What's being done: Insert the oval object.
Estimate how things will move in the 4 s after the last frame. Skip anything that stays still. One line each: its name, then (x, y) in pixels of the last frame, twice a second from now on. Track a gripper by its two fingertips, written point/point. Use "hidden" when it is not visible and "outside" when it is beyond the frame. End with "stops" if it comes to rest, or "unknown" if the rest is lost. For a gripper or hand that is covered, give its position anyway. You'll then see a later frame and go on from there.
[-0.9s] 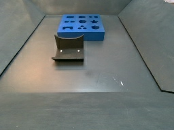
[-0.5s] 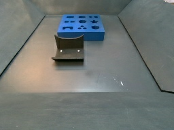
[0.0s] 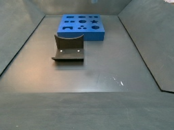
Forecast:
light blue oval peg: (94, 1) (93, 3) (92, 5) (92, 8) (88, 8) (85, 8) (82, 9) (81, 13) (81, 16)
robot gripper: outside outside (93, 2)/(92, 1) (91, 6)/(92, 4) (87, 6)/(89, 4) (83, 7)/(86, 5) (80, 9)/(83, 7) (79, 13)/(83, 11) (80, 16)/(83, 14)

